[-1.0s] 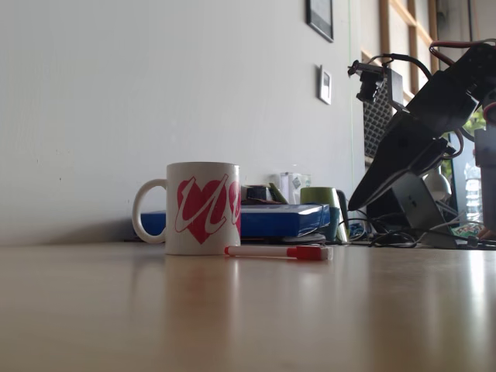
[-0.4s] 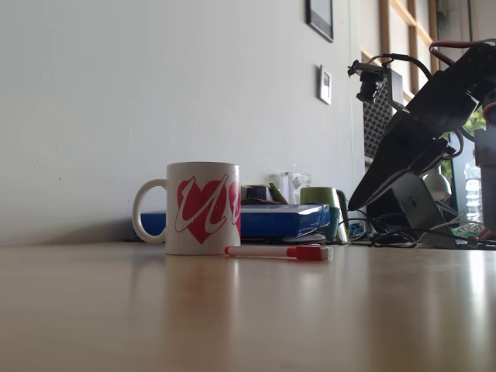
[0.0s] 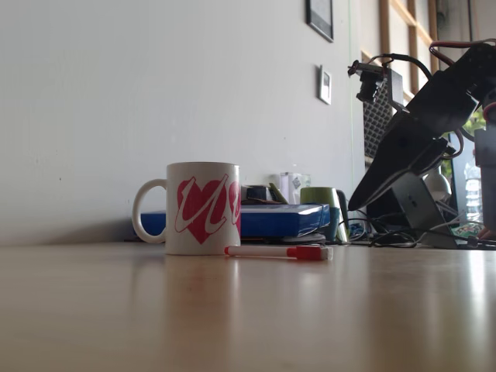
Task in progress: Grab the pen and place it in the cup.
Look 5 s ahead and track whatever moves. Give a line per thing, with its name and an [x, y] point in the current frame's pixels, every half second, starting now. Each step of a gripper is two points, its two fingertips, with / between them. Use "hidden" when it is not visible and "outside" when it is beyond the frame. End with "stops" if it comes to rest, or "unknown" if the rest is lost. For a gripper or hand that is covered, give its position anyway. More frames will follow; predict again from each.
gripper: [335, 197]/[335, 197] [335, 197]/[335, 197] [335, 197]/[335, 197] [335, 197]/[335, 197] [335, 197]/[335, 197] [334, 202]/[334, 202] [296, 168]/[304, 169] [255, 210]/[270, 211] [242, 239]/[258, 238] [249, 250]/[265, 249] [250, 260]/[266, 258]

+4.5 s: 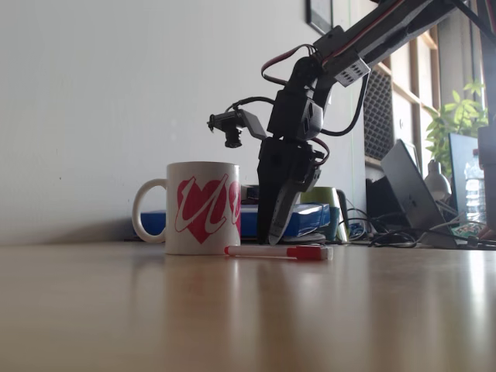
red and white marker pen: [279, 252] [279, 252] [279, 252] [279, 252] [271, 228] [250, 159] [215, 73] [212, 77] [202, 114] [194, 162] [192, 197]
gripper: [249, 250]/[265, 249] [250, 259]/[266, 256] [249, 269]/[265, 266] [253, 269]/[263, 268] [257, 270]/[260, 269] [235, 150]/[238, 151] [203, 75]/[207, 76] [209, 67]/[213, 68] [195, 112]/[199, 114] [197, 138]/[207, 142] [197, 139]/[218, 148]

